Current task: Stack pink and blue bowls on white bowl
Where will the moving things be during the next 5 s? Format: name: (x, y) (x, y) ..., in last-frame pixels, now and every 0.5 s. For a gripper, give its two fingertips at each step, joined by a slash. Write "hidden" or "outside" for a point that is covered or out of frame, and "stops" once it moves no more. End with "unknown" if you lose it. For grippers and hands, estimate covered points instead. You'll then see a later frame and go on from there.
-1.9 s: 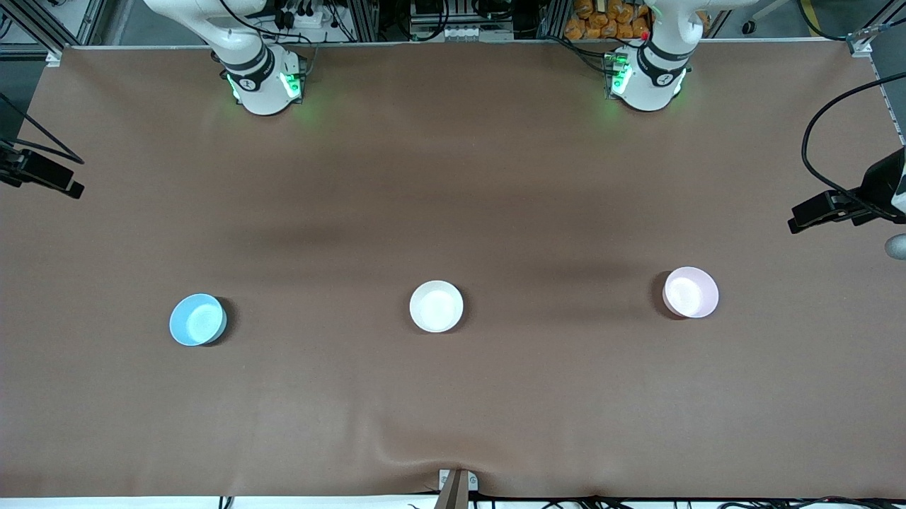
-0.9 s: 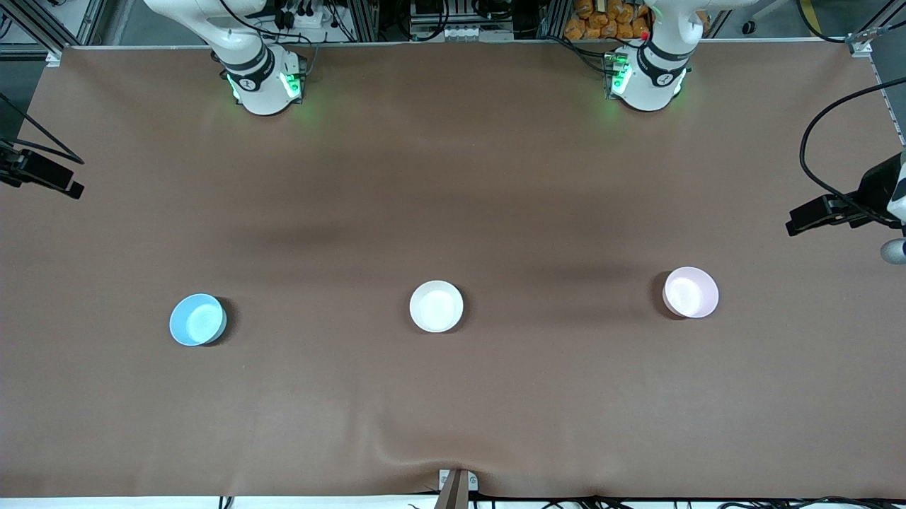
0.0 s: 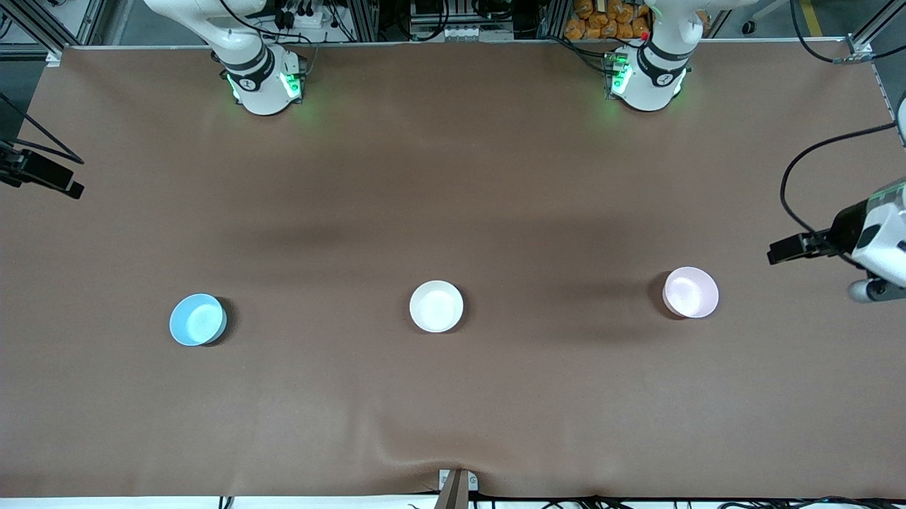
pink bowl: (691, 293) (691, 293) (691, 293) (691, 293) (691, 293) (665, 295) (634, 298) (540, 302) (475, 299) (442, 293) (439, 302)
robot's left gripper: (772, 259)/(825, 251) (739, 297)/(784, 289) (722, 309)/(759, 300) (709, 299)/(745, 292) (699, 290)/(721, 287) (708, 288)/(709, 288) (660, 300)/(661, 301) (561, 304)/(562, 304) (492, 299)/(493, 299) (467, 290)/(468, 290) (460, 299)/(461, 299)
robot's right gripper: (24, 182)/(79, 193) (25, 182)/(79, 192) (25, 182)/(79, 192) (25, 182)/(79, 193) (25, 182)/(79, 193) (25, 182)/(79, 193) (25, 182)/(79, 193) (25, 182)/(80, 192) (25, 182)/(80, 192) (34, 196)/(87, 206) (46, 243)/(99, 254)

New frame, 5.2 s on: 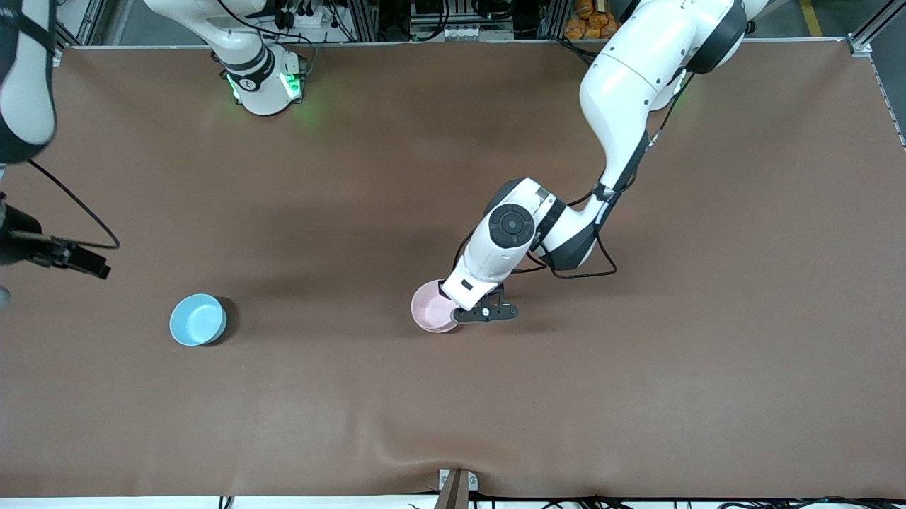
blue bowl: (198, 320) (198, 320) (198, 320) (198, 320) (199, 319) (202, 317) (205, 315) (230, 304) (323, 283) (404, 272) (426, 276)
robot's left gripper: (457, 299)/(463, 299) (475, 294)/(511, 290) (610, 301)/(658, 286) (776, 283)/(829, 269) (826, 254)/(881, 242) (787, 217)/(843, 210) (783, 235)/(839, 229) (789, 220)/(847, 213) stops
robot's right gripper: (53, 264)/(104, 275) (75, 286)/(124, 296) (101, 307)/(147, 316) (145, 320)/(185, 329) (157, 318)/(191, 324) (168, 313)/(191, 316) (179, 313)/(181, 313) (207, 305)/(208, 305) (307, 279)/(308, 279) (390, 268)/(392, 268) (410, 272)/(411, 272)

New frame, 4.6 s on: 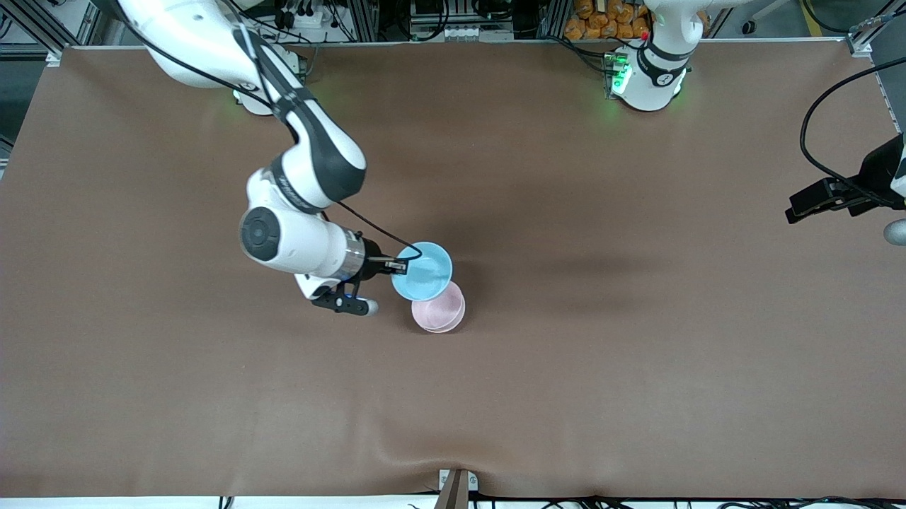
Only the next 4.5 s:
blue bowl: (422, 270) (428, 279) (433, 287) (439, 296) (439, 302) stops
robot's left gripper: (790, 219)/(847, 211) (791, 219)/(847, 211) (792, 220)/(849, 212) (793, 221)/(850, 213) (793, 221)/(850, 213) (793, 221)/(849, 213) (793, 221)/(850, 213) (794, 222)/(851, 214) (796, 221)/(852, 213) (805, 209)/(865, 201)
robot's right gripper: (400, 269)/(401, 269) (412, 275)/(413, 275) (416, 287)/(417, 287) (419, 292)/(420, 292) (410, 291)/(429, 295) (392, 287)/(425, 295) (262, 294)/(299, 304) (118, 238)/(159, 244) (61, 189)/(111, 192) (20, 170)/(77, 171)

